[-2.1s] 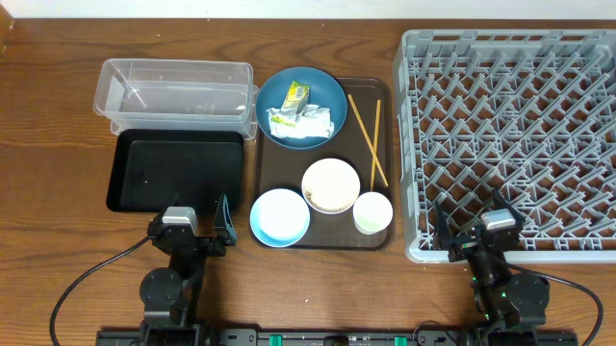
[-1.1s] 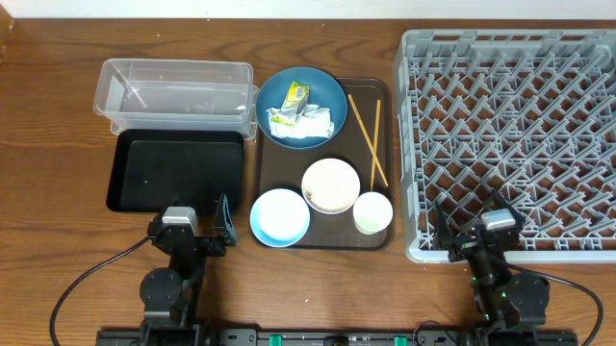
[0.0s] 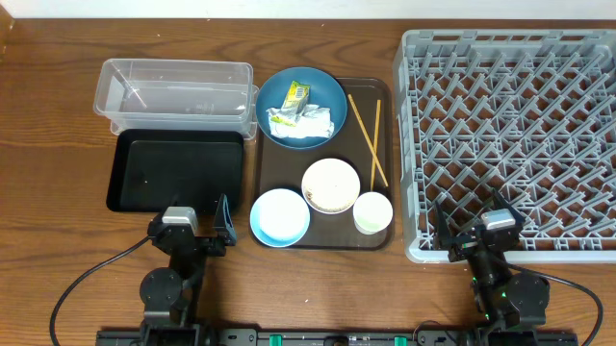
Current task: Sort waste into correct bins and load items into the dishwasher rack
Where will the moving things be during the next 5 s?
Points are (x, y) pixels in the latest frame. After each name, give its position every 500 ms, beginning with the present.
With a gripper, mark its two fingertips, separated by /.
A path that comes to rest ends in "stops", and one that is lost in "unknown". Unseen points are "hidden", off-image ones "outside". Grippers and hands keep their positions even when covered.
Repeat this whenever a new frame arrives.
crumpled white napkin: (301, 121) (301, 121) (301, 121) (301, 121) (301, 121) (301, 121) (301, 121) (301, 121) (301, 116) (301, 109) (231, 37)
robot's left gripper: (179, 197)/(222, 196) (178, 197)/(221, 196) (176, 197)/(220, 196) (189, 199)/(231, 200) (202, 136)/(244, 139) (229, 73)/(273, 80) (266, 74)/(308, 86) (279, 93)/(315, 105) (279, 119)/(312, 130) (294, 129)/(295, 130) (204, 53)/(206, 53)
robot's right gripper: (437, 202)/(490, 191) (437, 202)/(490, 191) (437, 202)/(490, 191) (437, 202)/(490, 191) (453, 194)/(511, 188) (440, 186)/(500, 166) (430, 111)/(483, 85) (420, 115)/(467, 99) stops

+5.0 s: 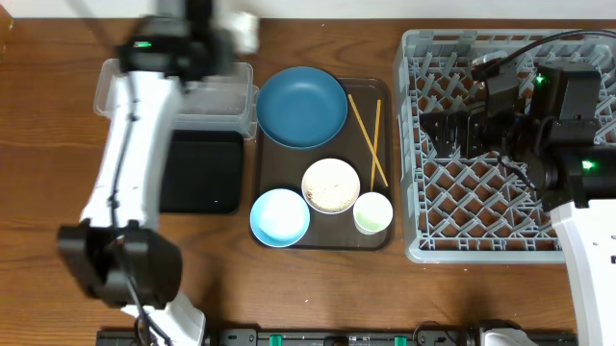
crumpled white napkin: (231, 37) (207, 92) (218, 104) (218, 104) hidden (218, 104) stops
pale green cup: (372, 212) (372, 212) (372, 212) (372, 212) (372, 212) (372, 212) (373, 213) (373, 214) (373, 215) (371, 209) (363, 171)
robot's left gripper: (204, 53)/(206, 53) (172, 95)/(196, 85) (179, 98)/(207, 89) (225, 110)/(256, 105) (262, 136)/(294, 132) (311, 183)/(342, 183) (334, 203)/(361, 205) (342, 212)/(358, 214) (350, 214)/(355, 215) (354, 214)/(355, 214) (345, 169)/(346, 169)
robot's right gripper: (421, 118)/(468, 104) (421, 118)/(468, 103) (421, 118)/(468, 103) (421, 118)/(468, 104) (423, 117)/(471, 105) (447, 118)/(496, 117) (448, 122)/(496, 122) (448, 122)/(496, 123) (448, 122)/(496, 123) (448, 122)/(496, 122) (430, 123)/(472, 119)

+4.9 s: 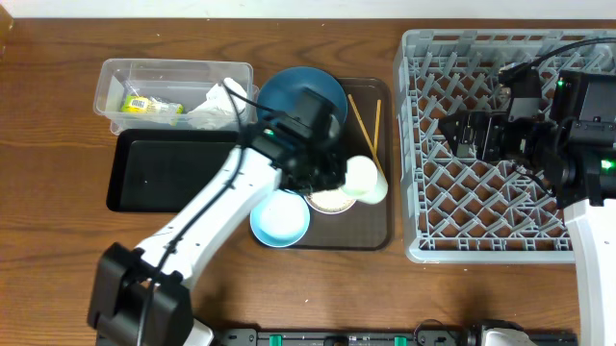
pale green cup: (364, 180) (362, 136) (358, 125) (360, 126) (365, 125) (387, 113) (408, 101) (425, 131) (441, 162) (453, 186) (444, 185)
robot's left gripper: (342, 179)/(343, 179) (338, 141)/(338, 141) (335, 130)/(335, 129) (338, 133)/(339, 132) (338, 133)/(339, 132) (338, 132)/(339, 131) (334, 129)/(339, 125) (299, 130)/(311, 126) (282, 133)/(295, 130) stops
robot's right gripper: (438, 122)/(482, 120) (405, 133)/(426, 116) (380, 141)/(391, 109) (363, 143)/(368, 114) (359, 147)/(364, 117) (359, 143)/(363, 122) (410, 113)/(424, 103) (462, 155)/(490, 161) (452, 179)/(480, 186) (440, 183)/(467, 188) (430, 184)/(465, 190)

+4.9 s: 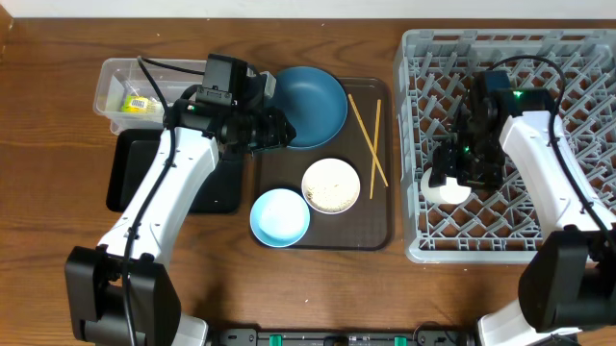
robot's left gripper: (280, 136)/(293, 133) (279, 137)/(293, 134) (278, 139)/(293, 137) (274, 144)/(291, 142) (256, 146)/(277, 145) (241, 157)/(263, 155) (227, 158)/(252, 154) (222, 159)/(252, 153) stops
robot's right gripper: (432, 184)/(464, 189) (430, 180)/(467, 186) (428, 139)/(466, 142) (372, 142)/(409, 135) (356, 145)/(389, 137) (351, 166)/(379, 159) (348, 169)/(375, 163) (346, 169)/(375, 163) (346, 169)/(375, 163) (346, 171)/(376, 165) (348, 176)/(378, 170)

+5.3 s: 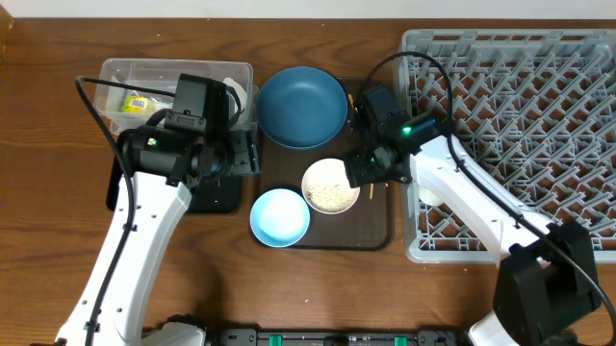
pinkish white bowl: (330, 185) (330, 185) (330, 185) (330, 185) hidden hidden (330, 185) (331, 186) (330, 188) (328, 191) (297, 161)
leftover rice: (329, 193) (329, 193) (329, 193) (329, 193) hidden hidden hidden hidden hidden hidden (296, 170)
robot's left gripper: (219, 161)/(254, 155) (219, 161)/(254, 154) (219, 161)/(254, 152) (243, 161)/(279, 156) (291, 170)/(326, 173) (335, 193)/(365, 206) (344, 202)/(367, 214) (347, 206)/(361, 214) (353, 208)/(356, 209) (362, 198)/(363, 199) (340, 167)/(341, 168)
robot's right gripper: (348, 174)/(376, 168) (348, 176)/(374, 171) (346, 172)/(372, 167) (344, 169)/(372, 164) (388, 116)/(421, 117) (439, 119)/(472, 125) (439, 122)/(473, 128) stops

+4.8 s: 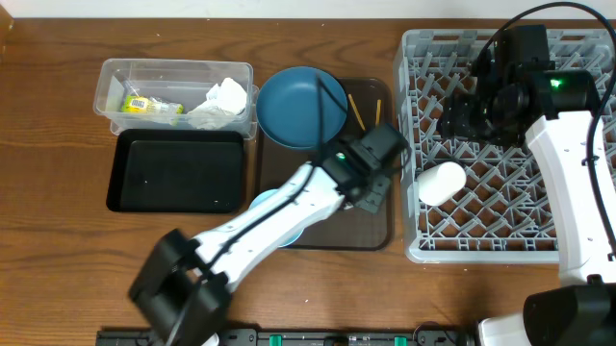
pinkish white bowl: hidden (269, 159) (198, 155) (184, 152) (185, 146) (189, 143) (190, 142) (190, 143) (190, 143) (193, 143) (202, 141)
leftover rice: hidden (268, 168) (195, 164) (176, 163) (172, 176) stops
robot's left gripper: (360, 187)/(361, 188) (273, 149)/(274, 149) (199, 136)/(200, 136) (183, 134)/(183, 134) (168, 127)/(168, 126) (172, 126)/(172, 125) (172, 125)/(171, 124) (173, 127)/(172, 126) (173, 128)/(173, 127) (169, 122)/(168, 121) (182, 125)/(182, 125)

